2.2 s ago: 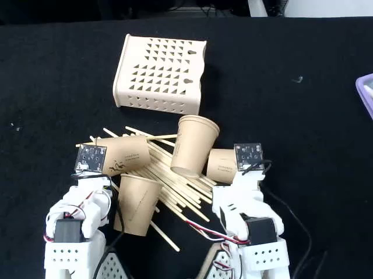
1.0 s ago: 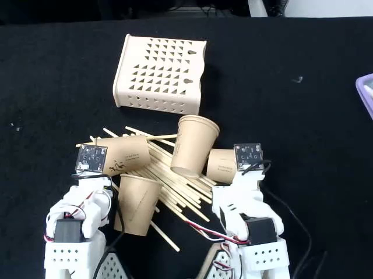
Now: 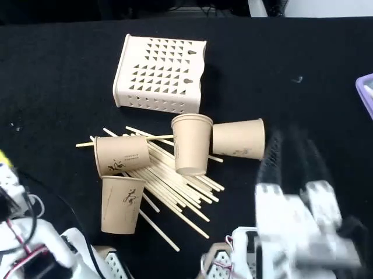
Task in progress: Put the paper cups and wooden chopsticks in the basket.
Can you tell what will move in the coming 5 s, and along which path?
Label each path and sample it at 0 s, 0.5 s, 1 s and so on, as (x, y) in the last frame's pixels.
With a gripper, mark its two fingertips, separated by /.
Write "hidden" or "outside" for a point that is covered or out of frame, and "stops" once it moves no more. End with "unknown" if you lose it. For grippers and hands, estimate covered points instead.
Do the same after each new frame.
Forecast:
beige plastic basket: (160, 74) (160, 74) (160, 74) (160, 74) (118, 61) (90, 52) (90, 51) (90, 51) (98, 50) (125, 48) (124, 48)
left gripper: (2, 151)/(0, 155) (54, 108)/(47, 110) (101, 82)/(84, 83) (120, 66)/(101, 67) (88, 65)/(76, 66) (50, 62)/(40, 64) (61, 49)/(42, 57) (86, 44)/(67, 56) (94, 50)/(84, 55) (116, 45)/(108, 47) (115, 50)/(98, 53)
right gripper: (276, 131)/(301, 131) (280, 77)/(306, 78) (264, 117)/(283, 119) (254, 130)/(269, 131) stops

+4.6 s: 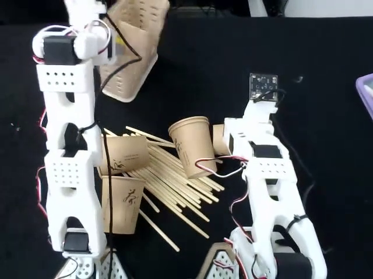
beige plastic basket: (132, 48) (122, 48) (121, 47) (121, 47) (131, 50) (143, 57) (153, 65) (155, 73) (155, 81) (156, 89) (153, 86)
left gripper: (121, 43)/(113, 45) (113, 51)/(94, 55) (96, 32)/(78, 40) (100, 35)/(84, 46) (109, 48)/(99, 56) (115, 55)/(107, 59) (123, 59)/(115, 61) (126, 64)/(117, 66) (127, 69)/(118, 71) (128, 75)/(119, 76) (106, 54)/(90, 57)

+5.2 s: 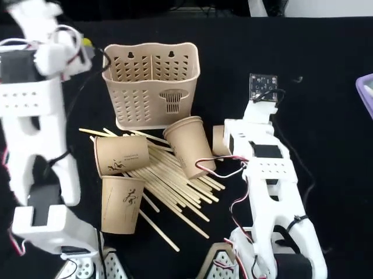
brown paper cup: (239, 141) (239, 141) (240, 142) (238, 142) (236, 142) (260, 131) (251, 140) (256, 148) (256, 148) (259, 158) (271, 195)
left gripper: (90, 42)/(72, 45) (66, 73)/(52, 78) (76, 99)/(59, 103) (66, 110)/(52, 115) (70, 138)/(56, 144) (77, 153)/(65, 161) (76, 158)/(64, 166) (73, 159)/(61, 167) stops
right gripper: (254, 131)/(269, 133) (256, 133)/(273, 137) (255, 131)/(271, 137) (259, 131)/(275, 138) (256, 132)/(266, 136) (270, 122)/(277, 124) (266, 124)/(277, 126) (269, 133)/(283, 135) (273, 136)/(289, 139) (277, 147)/(294, 152) (282, 170)/(297, 173)

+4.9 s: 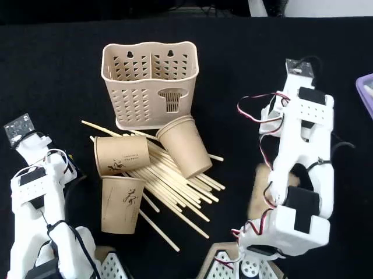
brown paper cup: (272, 195) (271, 198) (270, 201) (269, 203) (269, 203) (273, 202) (278, 183) (280, 138) (281, 92) (253, 56) (182, 34)
right gripper: (282, 170)/(297, 174) (281, 170)/(295, 167) (280, 170)/(293, 159) (283, 171)/(295, 156) (289, 182)/(302, 169) (289, 188)/(299, 179) (290, 172)/(296, 166) (279, 136)/(285, 132) (267, 100)/(274, 97) (234, 67)/(240, 65) (168, 38)/(174, 35)

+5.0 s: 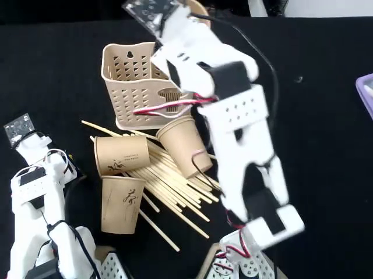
brown paper cup: (182, 34) (178, 50) (174, 66) (173, 71) stops
brown paper cup: (122, 204) (122, 204) (122, 204) (122, 204) (122, 204) (122, 204) (122, 204) (114, 224) (120, 225) (126, 224) (129, 225)
left gripper: (73, 159)/(61, 167) (73, 159)/(61, 167) (73, 159)/(61, 167) (73, 159)/(61, 167) (68, 160)/(57, 169) (44, 169)/(35, 179) (39, 171)/(29, 182) stops
right gripper: (168, 38)/(174, 35) (164, 49)/(172, 45) (160, 61)/(171, 55) (153, 92)/(166, 82) (131, 177)/(137, 161) (125, 187)/(131, 171) (122, 192)/(127, 176) (123, 206)/(125, 189) (126, 208)/(130, 191) (130, 210)/(136, 193) (132, 209)/(140, 194)

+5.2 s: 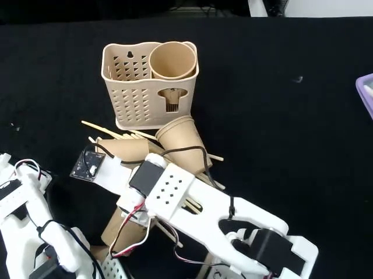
brown paper cup: (129, 225) (134, 214) (135, 215) hidden (155, 118) (164, 77) (174, 36) (180, 45) (173, 65) stops
wooden chopstick: (136, 192) (136, 192) (137, 191) (139, 185) stops
right gripper: (132, 208)/(140, 194) (134, 202)/(139, 188) (132, 209)/(136, 196) (138, 190)/(141, 184) (149, 138)/(154, 133) (153, 94)/(158, 90) (156, 51)/(162, 47) (164, 57)/(171, 52) (154, 72)/(168, 61) (148, 105)/(162, 94) (159, 126)/(175, 116)

